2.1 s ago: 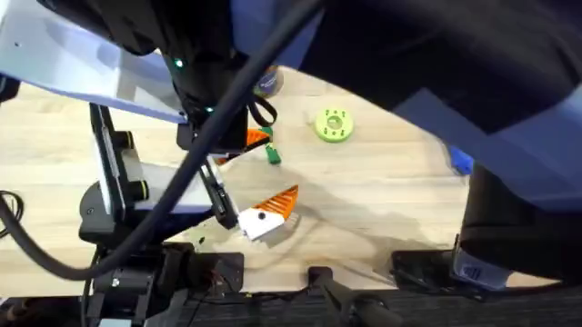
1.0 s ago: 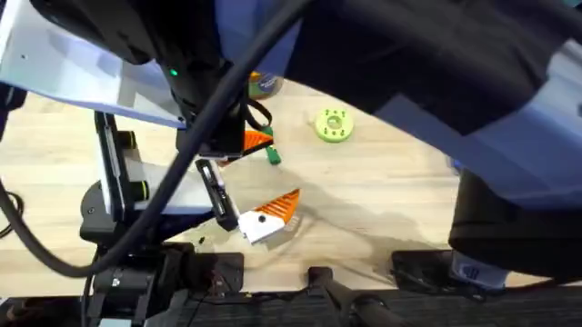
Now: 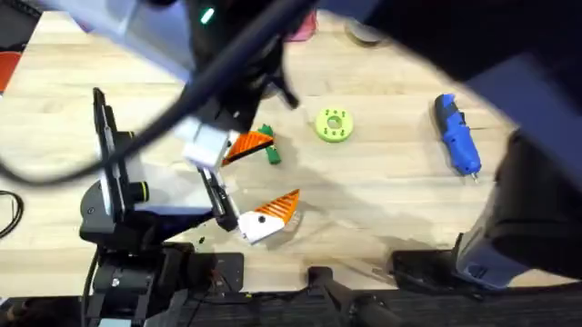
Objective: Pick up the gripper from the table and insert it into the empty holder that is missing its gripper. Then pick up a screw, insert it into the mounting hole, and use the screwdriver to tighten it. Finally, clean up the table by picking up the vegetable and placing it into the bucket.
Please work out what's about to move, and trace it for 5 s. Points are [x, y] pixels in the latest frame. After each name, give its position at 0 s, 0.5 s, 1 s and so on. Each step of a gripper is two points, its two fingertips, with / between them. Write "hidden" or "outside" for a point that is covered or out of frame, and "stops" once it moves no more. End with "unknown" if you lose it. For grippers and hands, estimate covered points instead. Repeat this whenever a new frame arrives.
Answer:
left gripper: [274, 140]/[299, 190] [274, 140]/[299, 190] [274, 140]/[299, 190] [274, 140]/[299, 190] [278, 149]/[294, 180] [285, 162]/[286, 164] stops
right gripper: [200, 165]/[214, 136] [256, 135]/[269, 114] [311, 105]/[324, 93] [362, 111]/[372, 97] [381, 101]/[394, 90] [405, 101]/[432, 97] [435, 108]/[486, 117] [436, 118]/[489, 126] [429, 128]/[480, 134] [428, 115]/[478, 118] [426, 113]/[476, 112]

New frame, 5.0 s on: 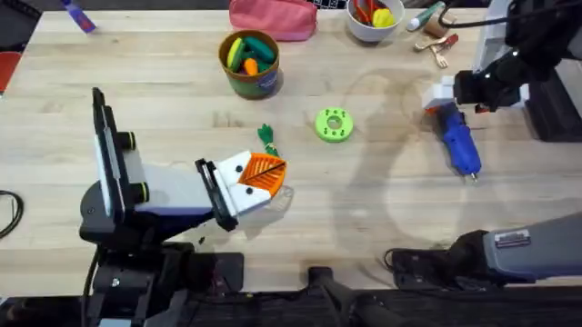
blue electric screwdriver: [457, 135] [457, 135] [457, 136] [455, 138] [453, 137] [463, 98] [445, 22] [354, 0] [275, 19] [227, 56] [204, 71]
right gripper: [426, 113]/[476, 112] [424, 117]/[472, 114] [424, 120]/[467, 117] [430, 121]/[460, 121] [432, 121]/[459, 121] [449, 73]/[476, 77] [457, 0]/[484, 0] outside [214, 0]/[226, 0] [177, 21]/[197, 0] [152, 48]/[177, 4]

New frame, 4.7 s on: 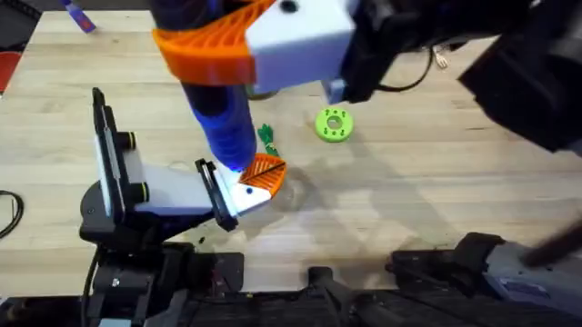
blue electric screwdriver: [209, 73] [200, 70] [189, 74] [189, 77] [188, 80] [187, 82] [187, 84] [187, 85] [189, 80] [212, 58] [293, 60]
right gripper: [153, 35]/[177, 0] [152, 57]/[177, 7] [148, 73]/[168, 16] [153, 84]/[170, 27] [155, 87]/[170, 33] [157, 90]/[170, 38] [158, 93]/[172, 41] [159, 94]/[173, 43] [159, 86]/[174, 35] [177, 49]/[196, 4] [262, 34]/[277, 9]

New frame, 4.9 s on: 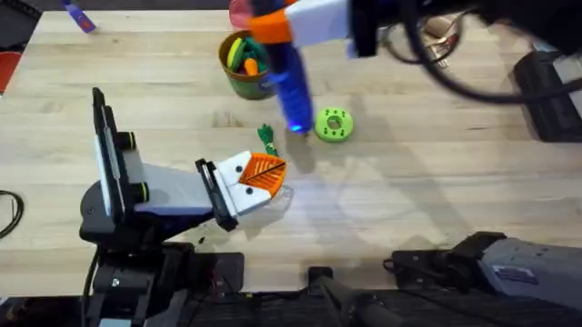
blue electric screwdriver: [280, 56] [345, 73] [409, 89] [420, 117] [420, 118] [417, 111] stops
left gripper: [285, 162]/[286, 164] [285, 162]/[286, 164] [285, 162]/[286, 164] [285, 162]/[286, 164] [285, 162]/[286, 164] [280, 153]/[292, 175] [259, 130]/[289, 171] [207, 97]/[256, 115] [212, 94]/[243, 102] [237, 120]/[268, 122] [248, 139]/[284, 137]
right gripper: [249, 27]/[264, 3] [314, 60]/[331, 33] [378, 94]/[399, 64] [388, 123]/[407, 102] [388, 131]/[408, 102] [392, 108]/[412, 78] [410, 64]/[424, 49] [426, 70]/[435, 58] [426, 102]/[433, 89] [425, 110]/[431, 96] [425, 110]/[431, 96]

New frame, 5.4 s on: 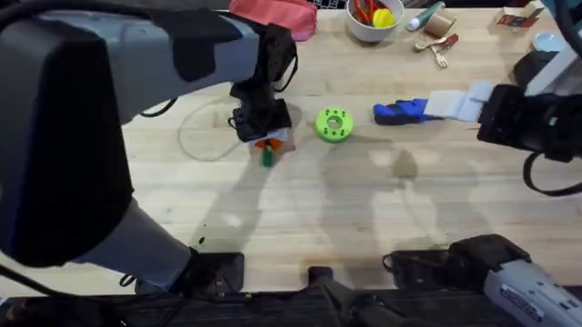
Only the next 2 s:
green toy asparagus bundle: [268, 147] [256, 87] [232, 31] [240, 48] [240, 49]
left gripper: [264, 146]/[274, 146] [251, 86]/[262, 86] [224, 25]/[240, 25] [213, 38]/[251, 34] [193, 37]/[249, 33]

